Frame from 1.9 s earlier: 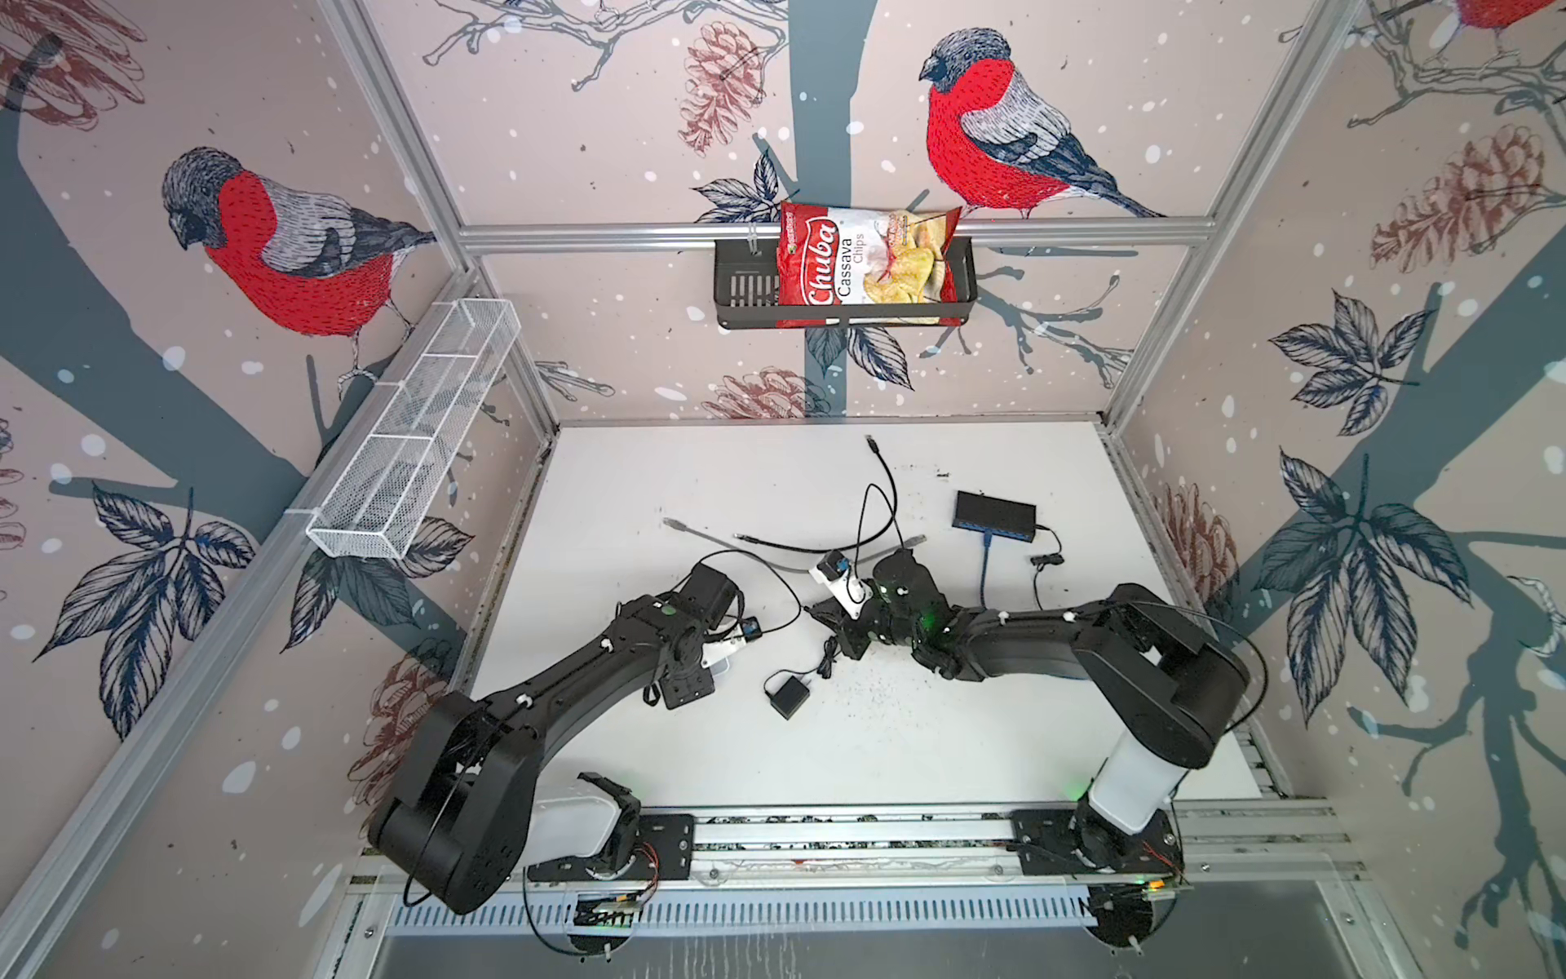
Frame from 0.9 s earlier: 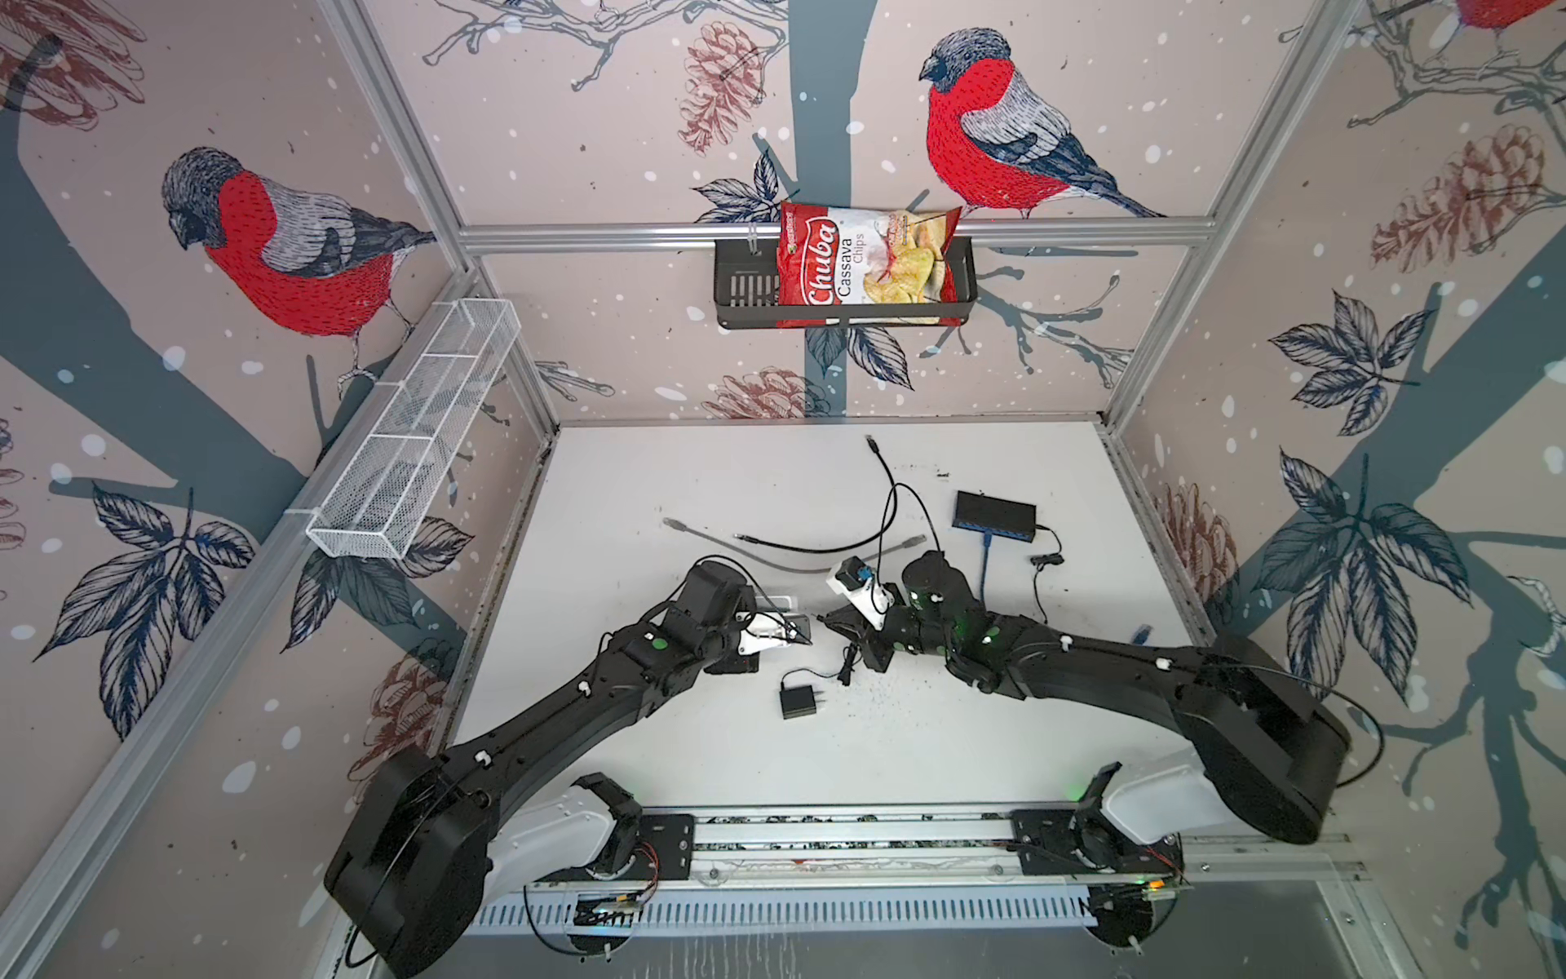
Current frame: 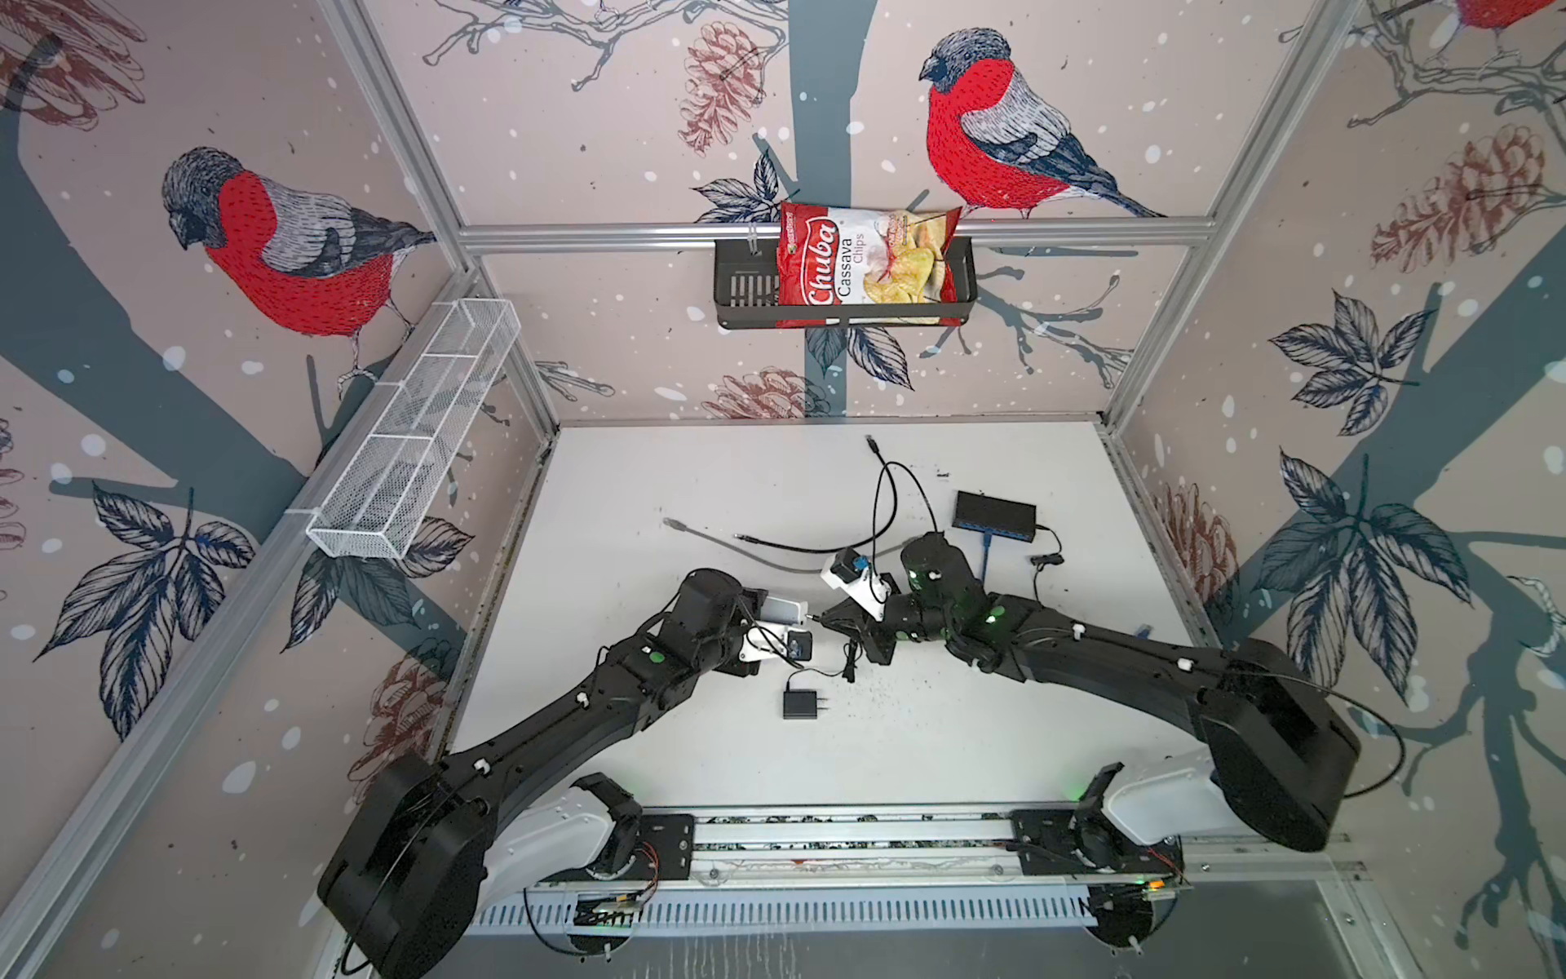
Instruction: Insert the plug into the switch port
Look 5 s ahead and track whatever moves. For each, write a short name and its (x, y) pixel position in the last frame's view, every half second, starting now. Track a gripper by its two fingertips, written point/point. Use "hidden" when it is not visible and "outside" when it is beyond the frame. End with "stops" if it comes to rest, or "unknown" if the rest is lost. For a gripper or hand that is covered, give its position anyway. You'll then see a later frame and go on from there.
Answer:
robot's right gripper: (823, 621)/(824, 618) (820, 634)/(821, 631) (817, 631)/(818, 628) (815, 631)/(816, 629) (810, 631)/(811, 628) (809, 630)/(810, 627) (808, 633)/(808, 630) (804, 629)/(805, 627) (799, 626)/(800, 623) (805, 619)/(807, 614) (820, 596)/(827, 584)

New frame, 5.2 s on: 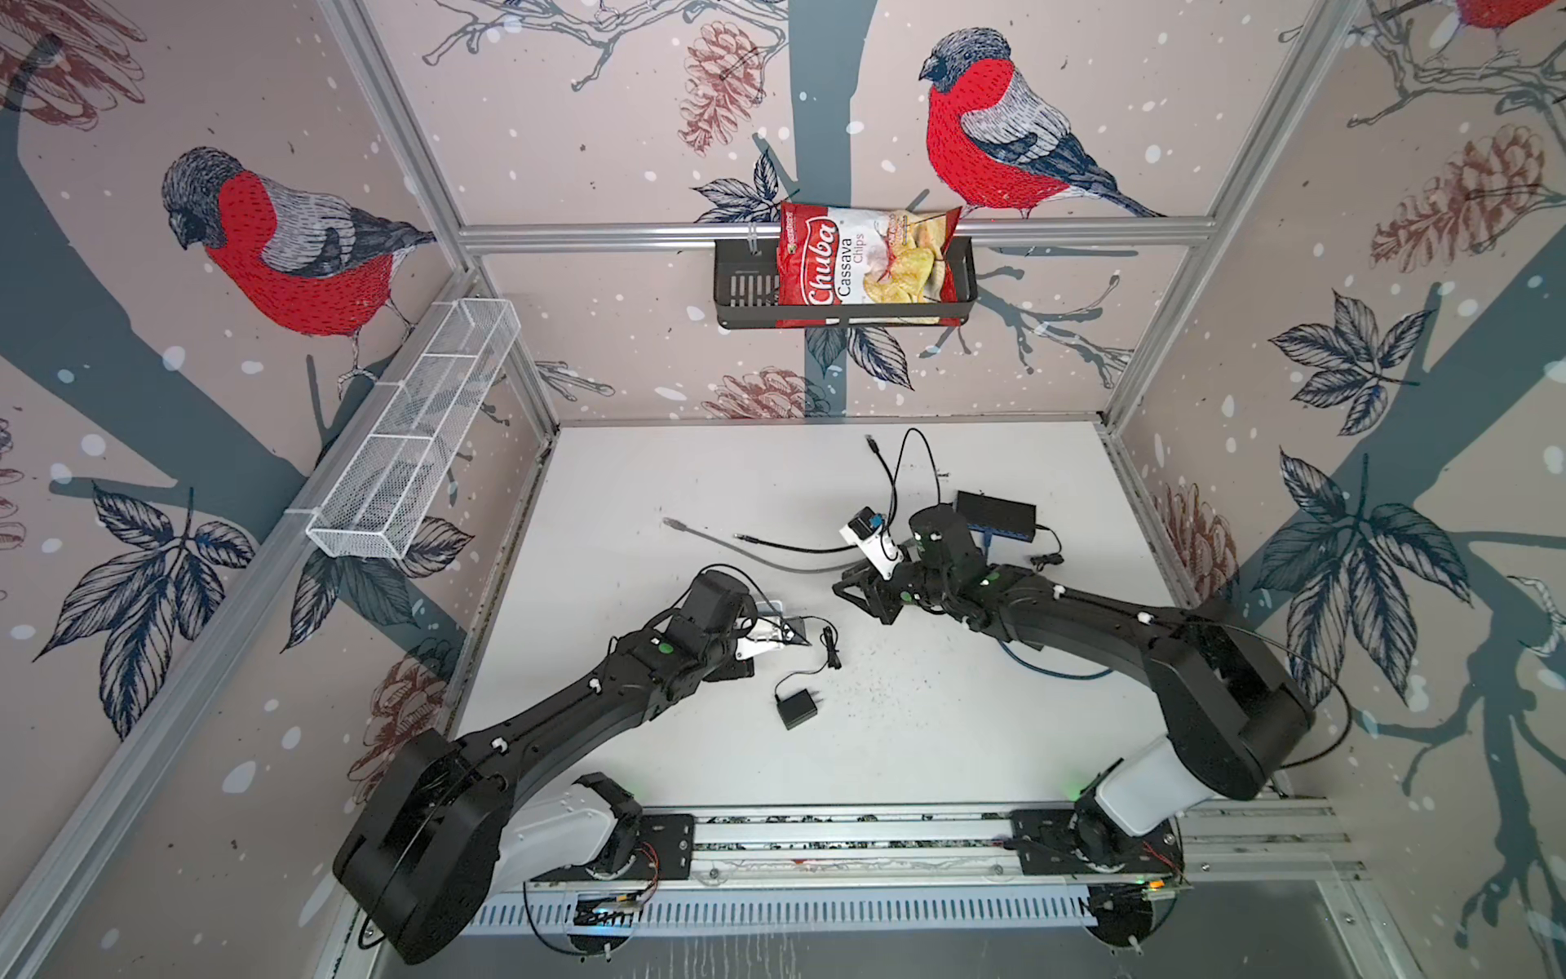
black power adapter with thin cord: (798, 702) (798, 705) (795, 705) (795, 702) (794, 700) (789, 696) (783, 693) (778, 690) (778, 692) (791, 680) (811, 640)
robot's left gripper: (740, 603)/(747, 649) (728, 625)/(734, 670) (710, 619)/(725, 658) (708, 614)/(730, 660) (708, 594)/(736, 644) (718, 583)/(748, 633) (720, 575)/(754, 619) (709, 544)/(755, 578) (652, 511)/(715, 521) (649, 517)/(712, 519) (656, 529)/(716, 531)
robot's right gripper: (834, 591)/(843, 579) (830, 661)/(839, 646) (818, 712)/(825, 695) (812, 721)/(818, 704) (806, 732)/(812, 714) (796, 730)/(802, 712) (790, 696)/(799, 681) (754, 718)/(759, 699) (735, 716)/(740, 696) (771, 692)/(779, 674) (793, 641)/(805, 627)

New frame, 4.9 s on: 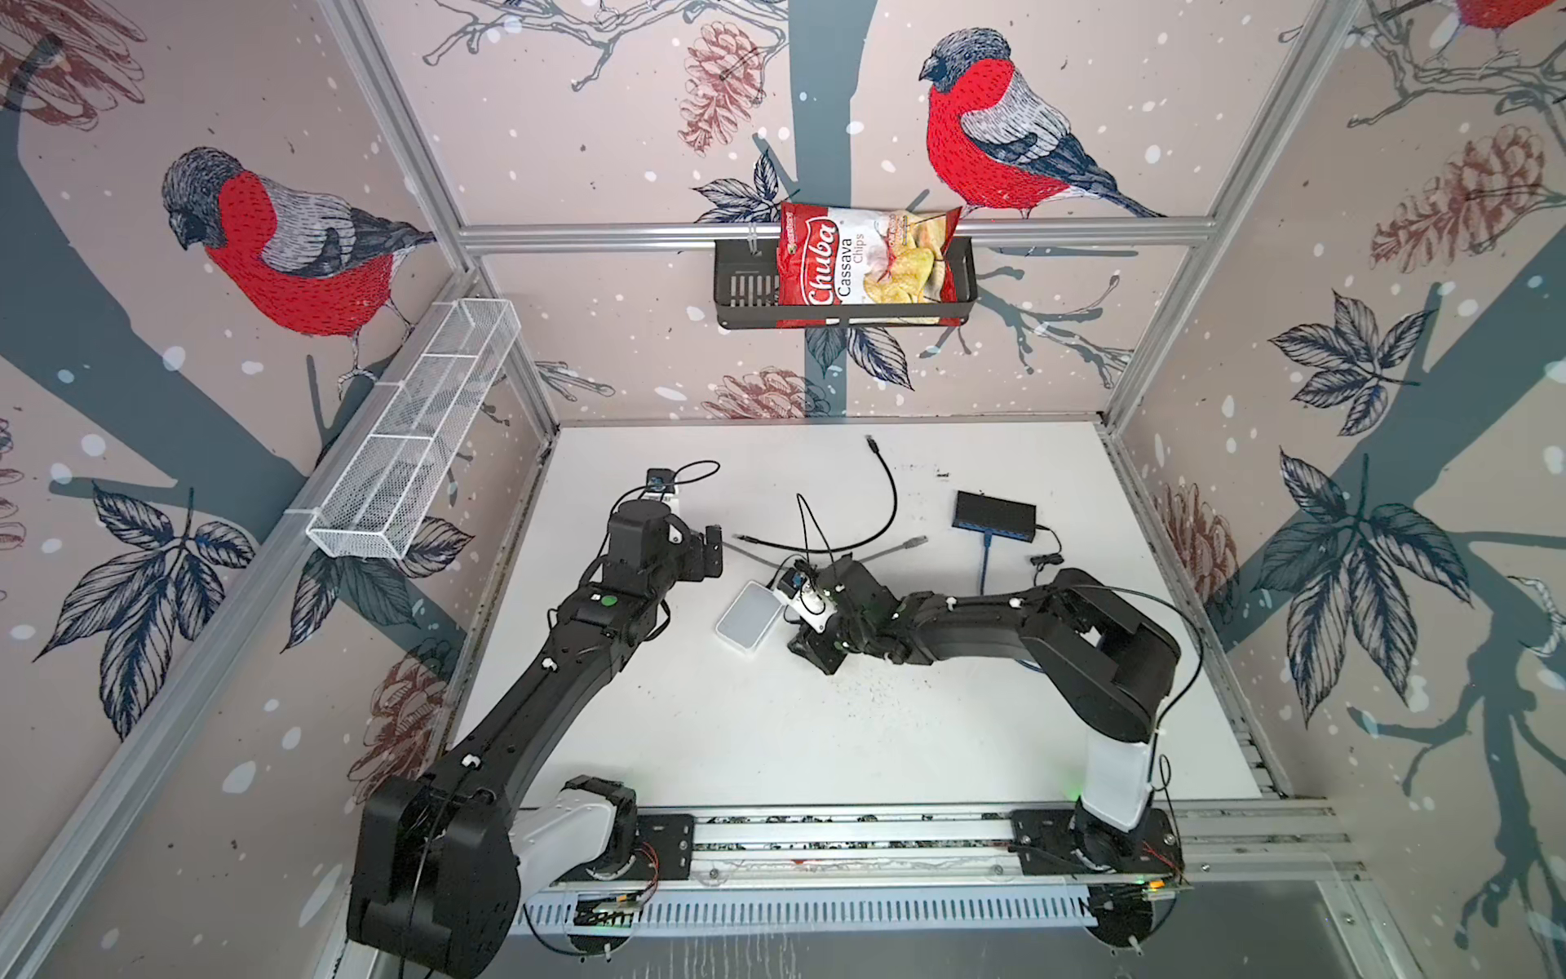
black power adapter with thin cord: (810, 644) (817, 619) (812, 596) stops
black ethernet cable: (847, 526) (847, 526) (847, 526) (847, 526) (847, 526) (850, 525) (863, 530) (869, 539) (869, 557) stops
robot's left gripper: (654, 527)/(716, 529) (659, 533)/(719, 534) (660, 537)/(719, 533) (657, 538)/(716, 533) (661, 540)/(720, 536) (672, 537)/(729, 533) (676, 540)/(731, 535) (685, 543)/(736, 532) (707, 557)/(755, 543) (704, 564)/(751, 550) (682, 581)/(733, 563)
robot's right gripper: (792, 648)/(803, 634) (800, 625)/(812, 611) (820, 562)/(833, 549) (819, 538)/(830, 527) (817, 555)/(826, 543) (814, 550)/(816, 546) (826, 540)/(827, 538) (835, 559)/(836, 557) (831, 602)/(831, 600) (813, 594)/(817, 585) (789, 591)/(794, 580)

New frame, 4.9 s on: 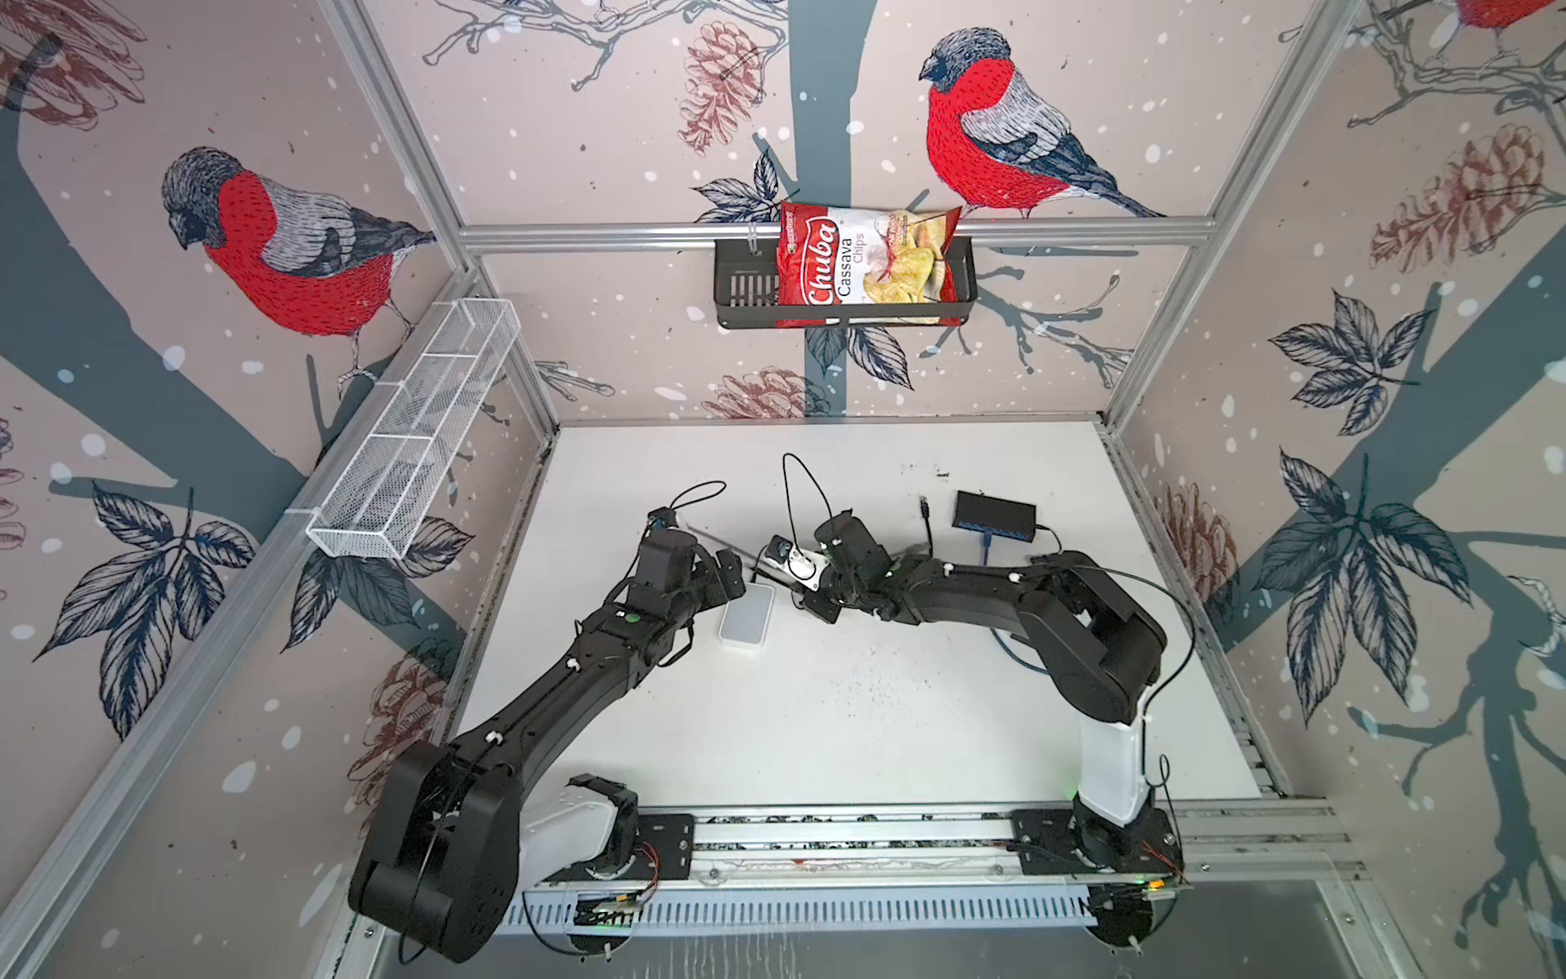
black ethernet cable: (864, 568) (864, 568) (877, 571) (892, 574) (910, 585) (915, 585) (915, 587) (913, 589) (913, 590) (911, 596) (912, 609)
robot's left gripper: (686, 578)/(737, 561) (675, 581)/(728, 562) (681, 574)/(734, 559) (695, 556)/(750, 556) (750, 554)/(797, 598) (766, 566)/(788, 620) (791, 569)/(801, 616) (804, 553)/(811, 590) (810, 552)/(813, 576) (812, 554)/(813, 570) (815, 567)/(816, 585)
robot's right gripper: (792, 589)/(797, 578) (782, 595)/(787, 584) (783, 584)/(785, 581) (818, 565)/(819, 562) (849, 586)/(851, 583) (855, 583)/(856, 581) (855, 588)/(856, 585) stops

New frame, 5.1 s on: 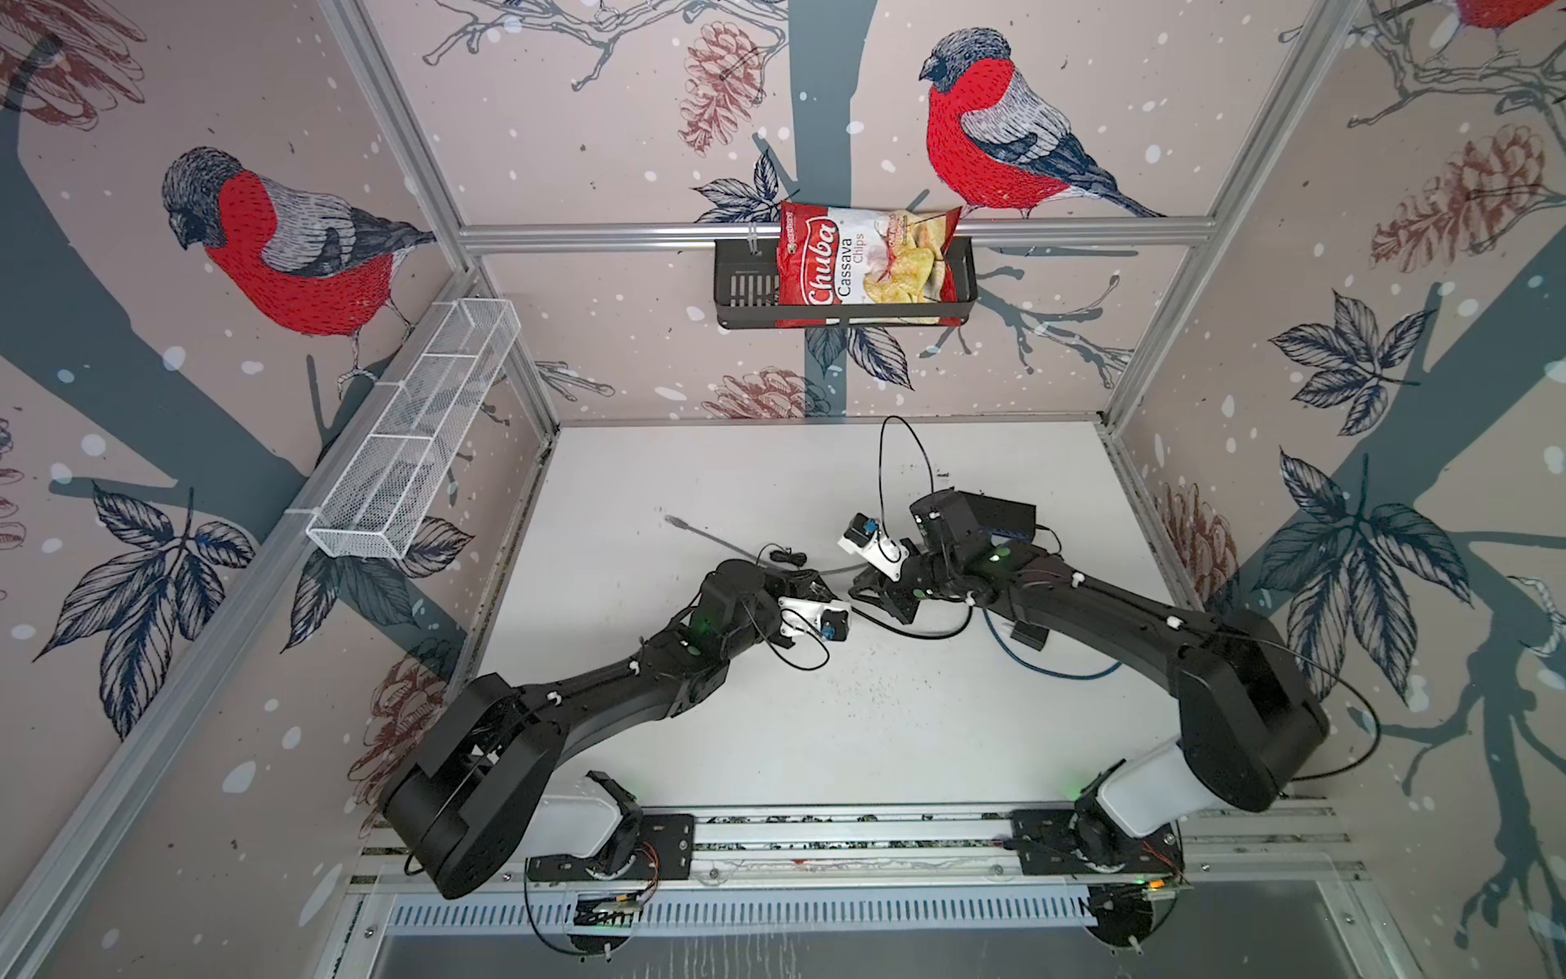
robot's right gripper: (851, 595)/(856, 584) (862, 595)/(871, 578) (866, 573)/(913, 528) (855, 608)/(880, 567) (841, 622)/(856, 591) (842, 620)/(851, 601) (841, 610)/(848, 595) (841, 612)/(842, 608) (846, 602)/(847, 600) (850, 616)/(851, 613) (850, 614)/(851, 612)

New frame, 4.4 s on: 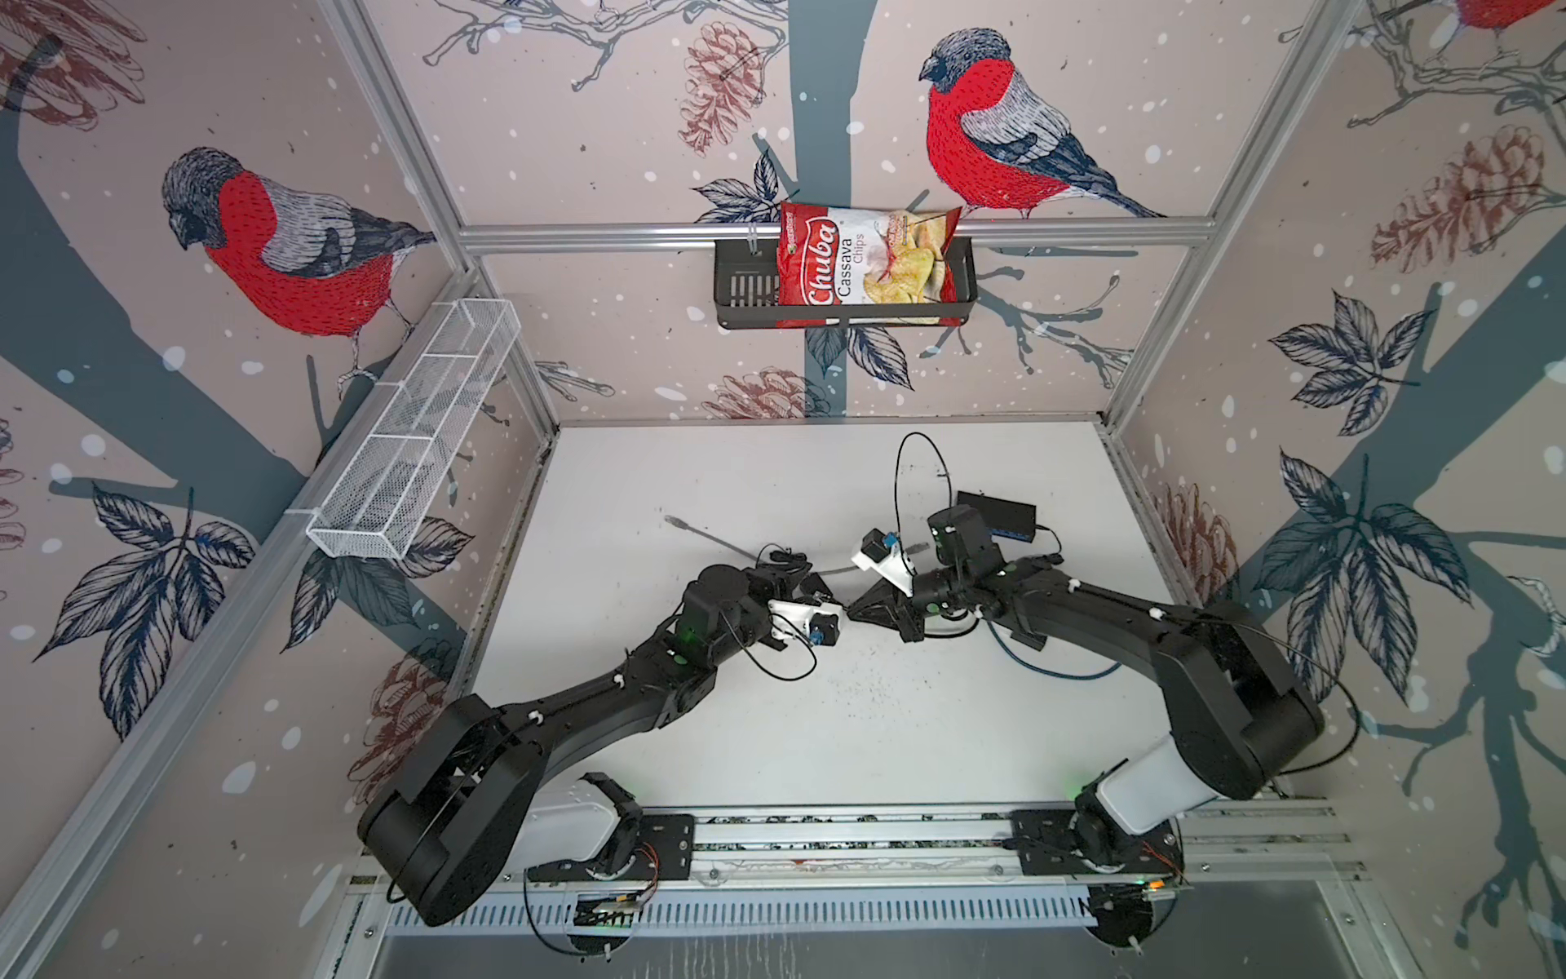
robot's left gripper: (808, 564)/(812, 594) (810, 572)/(810, 598) (815, 574)/(815, 589) (820, 581)/(819, 590) (821, 583)/(821, 590) (821, 586)/(820, 593) (820, 592)/(820, 599) (819, 593)/(819, 601) (822, 597)/(822, 605) stops
robot's right gripper: (850, 615)/(850, 612) (850, 614)/(851, 612) (850, 613)/(850, 610) (851, 610)/(851, 608) (851, 611)/(852, 605) (854, 620)/(859, 600) (857, 625)/(879, 565) (884, 589)/(926, 540) (868, 625)/(892, 576) (854, 633)/(863, 599) (843, 634)/(848, 613)

